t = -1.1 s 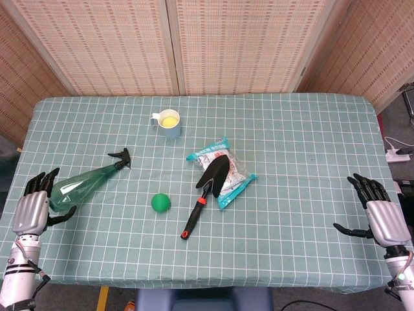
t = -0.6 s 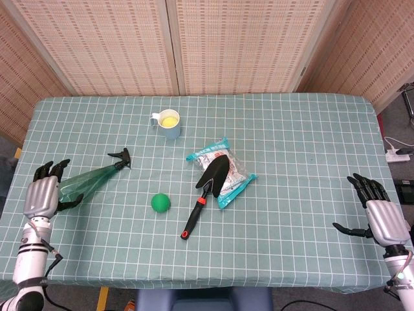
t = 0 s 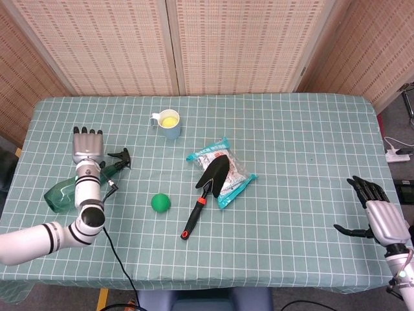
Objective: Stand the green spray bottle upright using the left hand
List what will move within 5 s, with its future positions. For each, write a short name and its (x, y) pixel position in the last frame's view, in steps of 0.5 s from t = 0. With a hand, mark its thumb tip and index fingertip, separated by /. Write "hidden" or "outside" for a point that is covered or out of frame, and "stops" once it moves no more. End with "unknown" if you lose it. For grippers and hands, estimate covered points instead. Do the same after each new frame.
green spray bottle: (84, 183) (84, 183) (84, 183) (84, 183) (84, 183) (84, 183) (84, 184) (84, 185) (83, 178) (73, 166) (81, 154)
left hand: (104, 162)/(100, 131) (107, 171)/(90, 150) (108, 173)/(94, 156) (108, 175)/(95, 160) (107, 176)/(95, 162) (106, 177)/(97, 165) (105, 176)/(98, 166) (105, 176)/(98, 167) (104, 169)/(97, 160) (94, 158)/(86, 146) (92, 144)/(84, 134)

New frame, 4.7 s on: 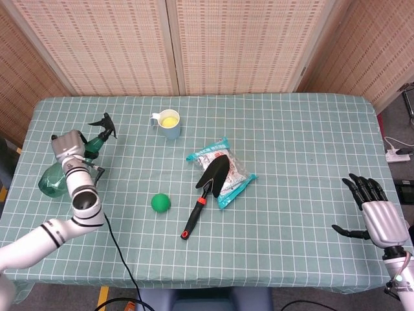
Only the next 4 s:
green spray bottle: (72, 162) (89, 147) (91, 133) (95, 143) (96, 146) stops
left hand: (92, 154)/(86, 141) (91, 136)/(82, 128) (89, 126)/(80, 119) (92, 138)/(82, 130) (92, 142)/(82, 134) (92, 145)/(80, 135) (89, 149)/(74, 133) (78, 162)/(60, 142) (58, 185)/(50, 162)

